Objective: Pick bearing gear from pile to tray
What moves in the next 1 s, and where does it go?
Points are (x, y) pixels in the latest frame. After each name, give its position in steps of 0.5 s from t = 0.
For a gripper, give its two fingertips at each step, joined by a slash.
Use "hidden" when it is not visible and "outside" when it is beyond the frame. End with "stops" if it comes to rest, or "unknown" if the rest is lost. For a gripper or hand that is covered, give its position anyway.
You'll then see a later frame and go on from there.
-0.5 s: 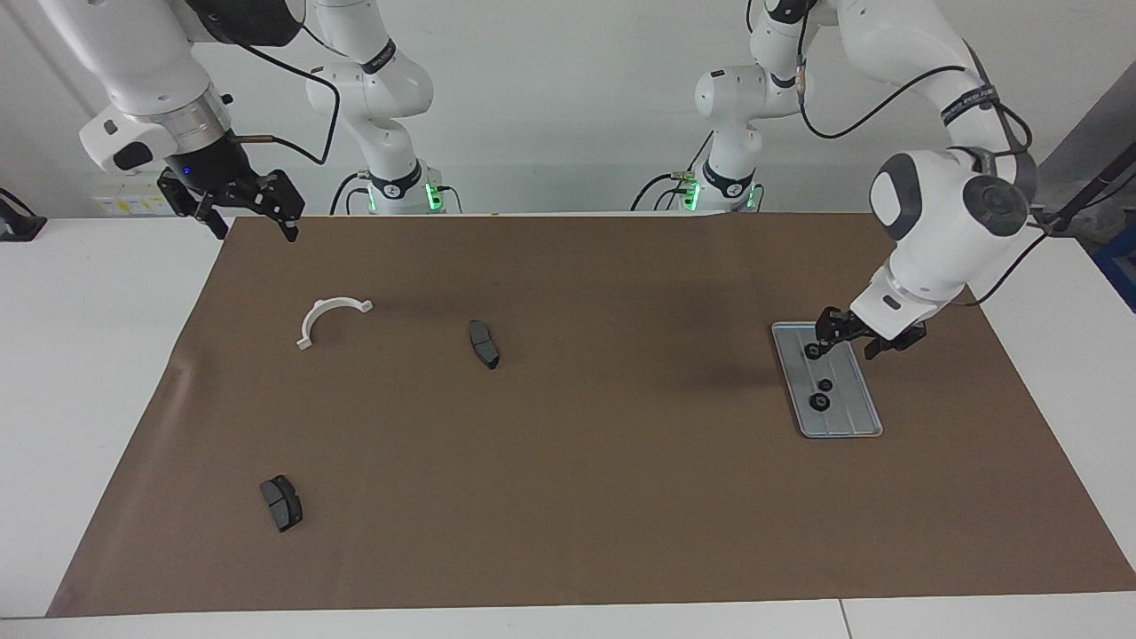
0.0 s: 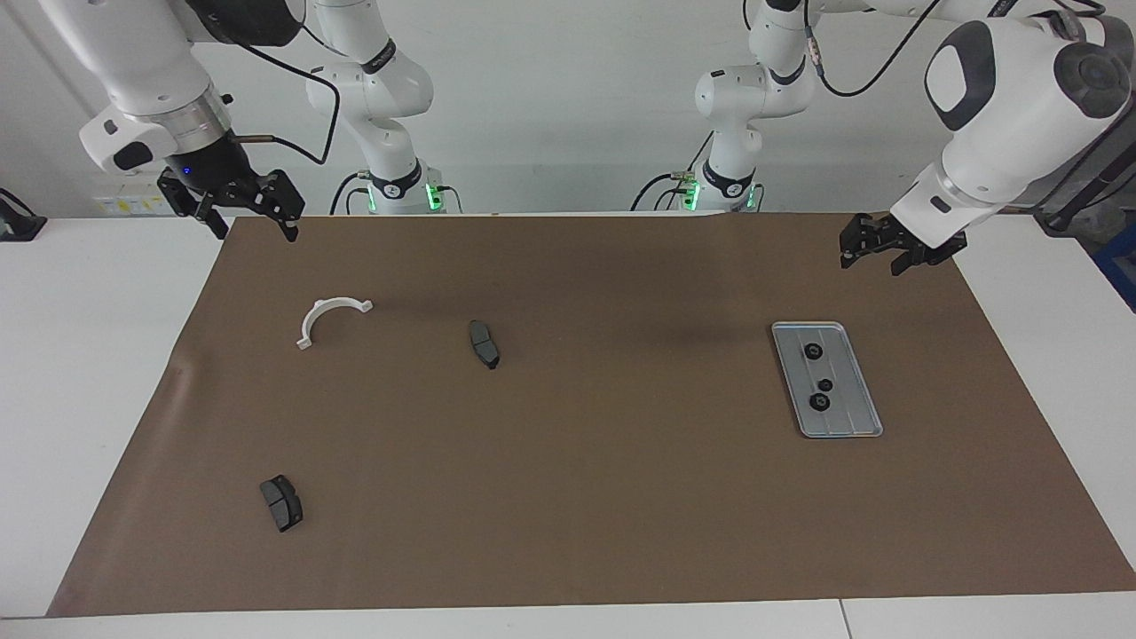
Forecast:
robot's left gripper: (850, 261)/(897, 267) (852, 228)/(914, 235) (855, 244)/(917, 251)

